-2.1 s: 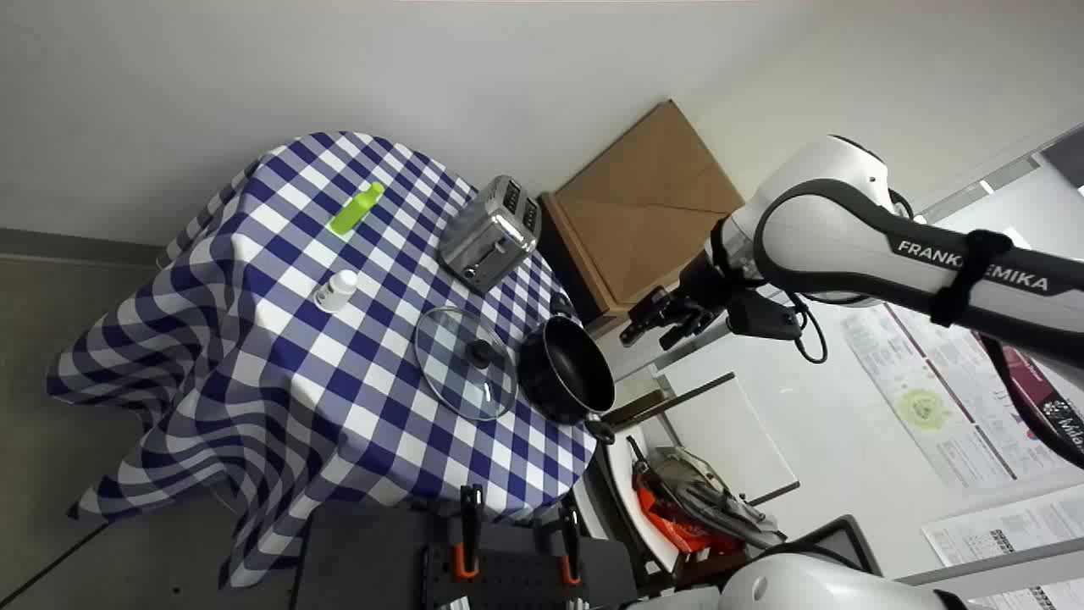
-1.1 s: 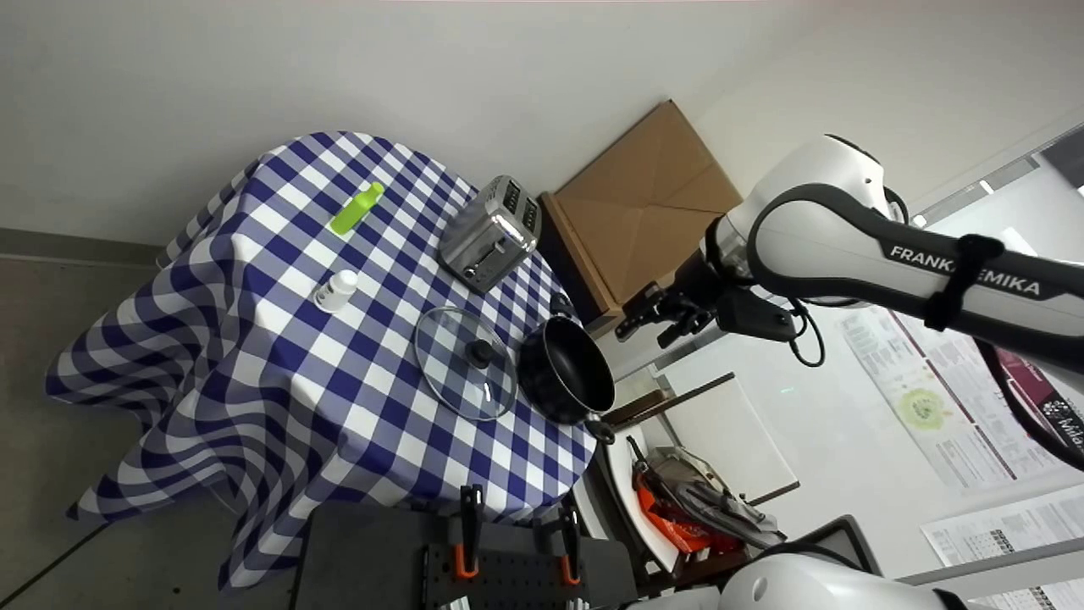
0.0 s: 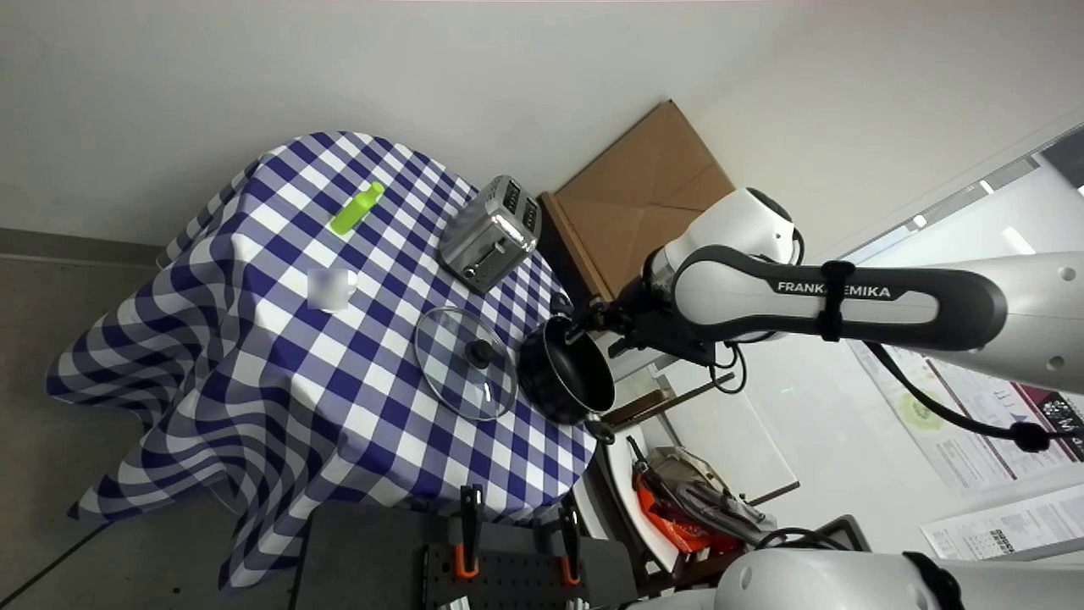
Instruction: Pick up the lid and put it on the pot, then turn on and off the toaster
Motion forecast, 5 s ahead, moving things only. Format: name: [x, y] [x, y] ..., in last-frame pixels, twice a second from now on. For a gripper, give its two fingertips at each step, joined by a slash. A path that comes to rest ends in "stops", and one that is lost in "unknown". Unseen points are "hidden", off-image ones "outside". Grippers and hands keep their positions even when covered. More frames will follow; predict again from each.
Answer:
glass pot lid: [466, 363] [466, 363] [466, 363] [466, 363] [466, 363] [466, 363] [469, 361] [478, 353] [505, 328] [554, 311] [597, 337]
gripper: [609, 351]/[570, 338] [578, 335]/[540, 324] [543, 331]/[507, 320] [514, 339]/[479, 328] [506, 348]/[472, 338] [499, 354]/[468, 346] [491, 354]/[473, 350] [492, 351]/[474, 347] [527, 319]/[510, 316] [582, 290]/[566, 286] [622, 333]/[608, 326]

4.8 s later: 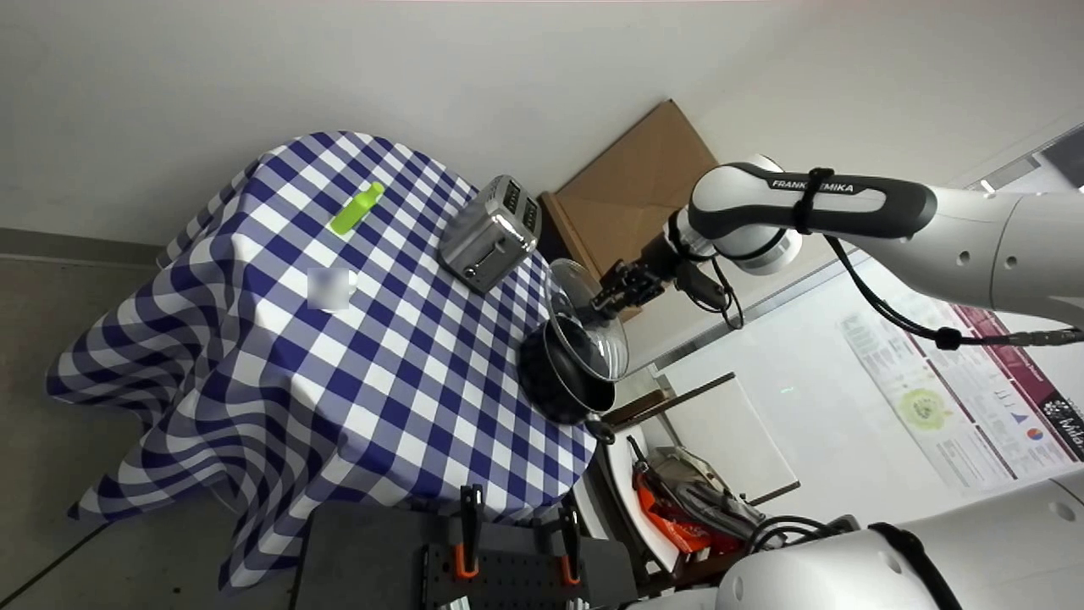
glass pot lid: [588, 319] [602, 351] [598, 356] [593, 358] [589, 358] [585, 362] stops
gripper: [610, 313]/[596, 307] [629, 353]/[615, 346] [628, 359]/[613, 351] [615, 351]/[600, 344] [610, 349]/[595, 342] [605, 356]/[589, 350] stops

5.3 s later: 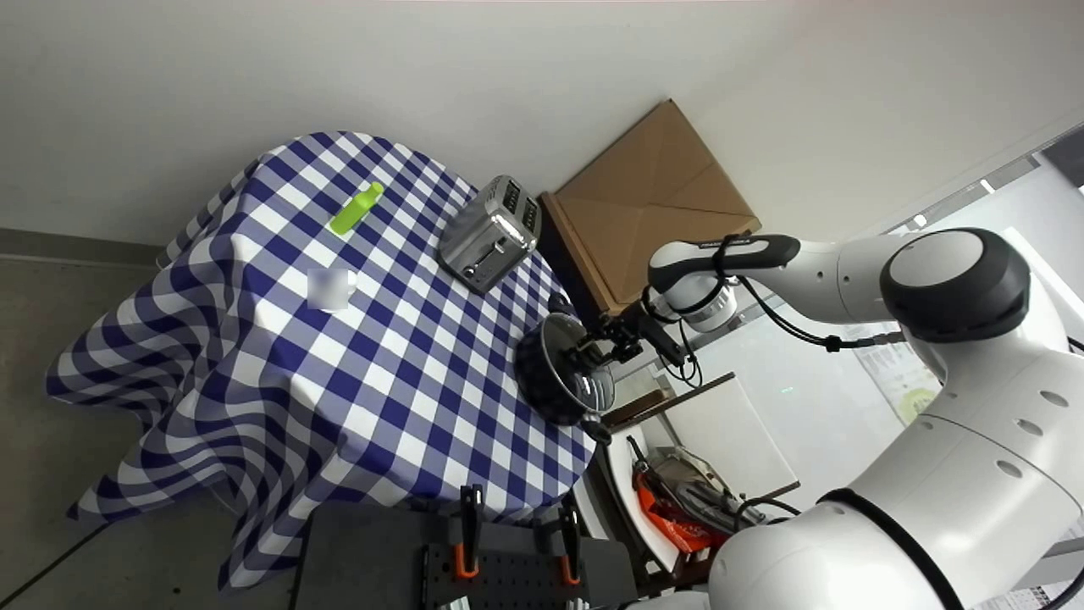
toaster lever: [498, 246] [498, 246] [498, 246] [498, 246] [498, 246] [498, 246] [498, 246] [495, 249] [492, 252] [487, 256] [482, 261]
gripper: [599, 365]/[580, 351] [605, 357]/[580, 338] [593, 306]/[574, 296] [550, 241]/[543, 238] [531, 244]/[531, 243] [527, 249]/[527, 249] [517, 244]/[516, 244] [508, 246]/[508, 246] [495, 250]/[495, 250] [487, 268]/[487, 267] [487, 268]/[487, 268]

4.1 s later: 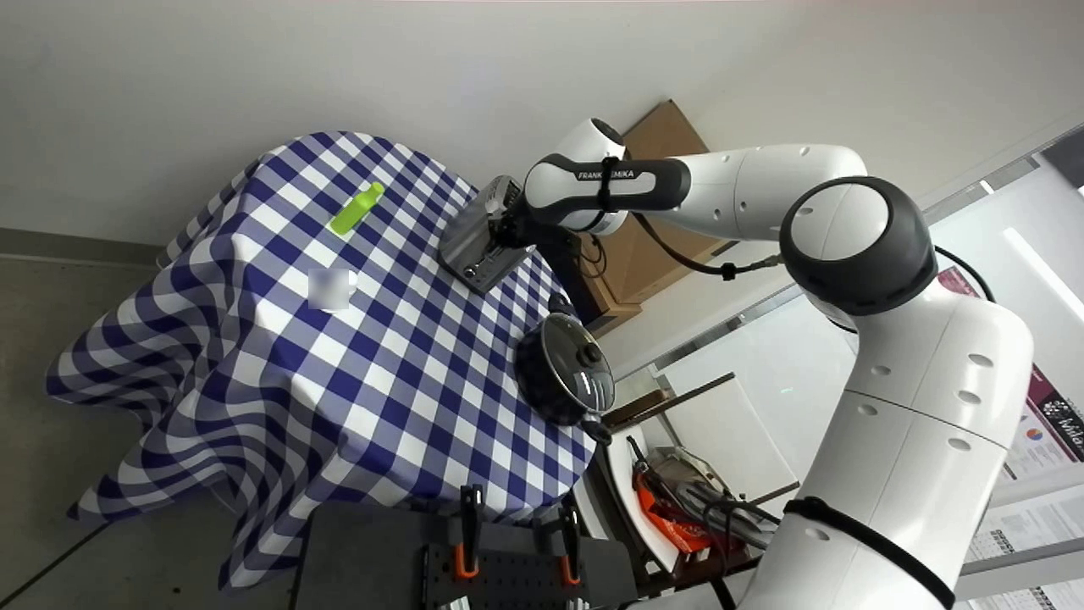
gripper: [493, 253]/[492, 253] [487, 268]/[487, 268] [488, 268]/[487, 268] [487, 272]/[486, 272] [498, 293]/[497, 293] [500, 316]/[499, 316] [504, 316]/[503, 316] [496, 311]/[494, 311] [513, 298]/[491, 298] [525, 300]/[490, 297] [524, 299]/[489, 295]

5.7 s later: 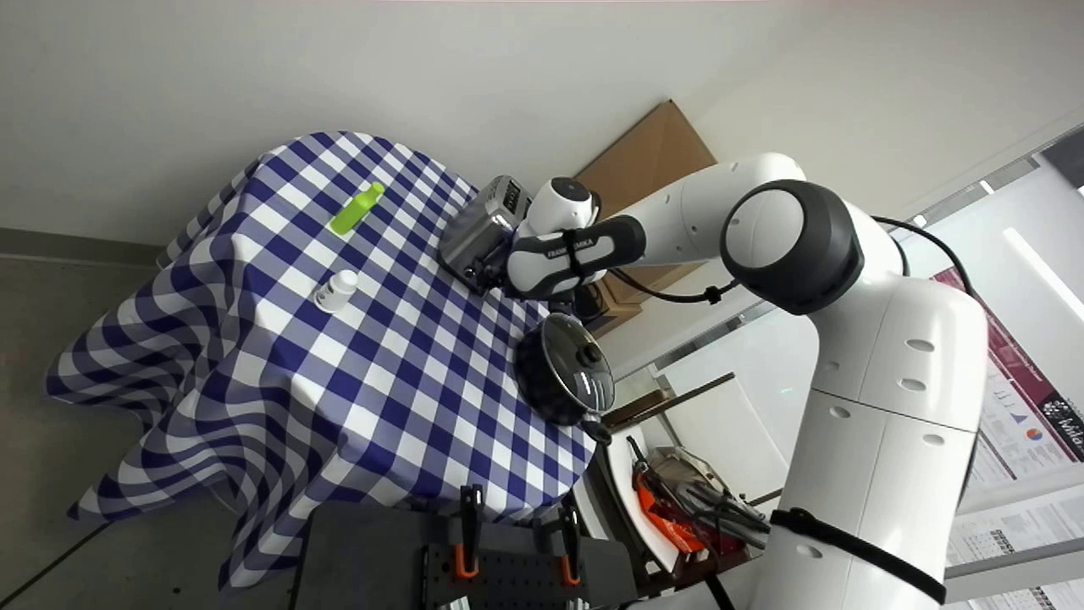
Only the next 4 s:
gripper: [521, 298]/[485, 295] [520, 293]/[484, 290] [518, 292]/[483, 288] [517, 290]/[482, 285] [516, 290]/[481, 285] [513, 285]/[478, 278] [509, 280]/[475, 269] [539, 293]/[503, 278] [549, 319]/[511, 294]

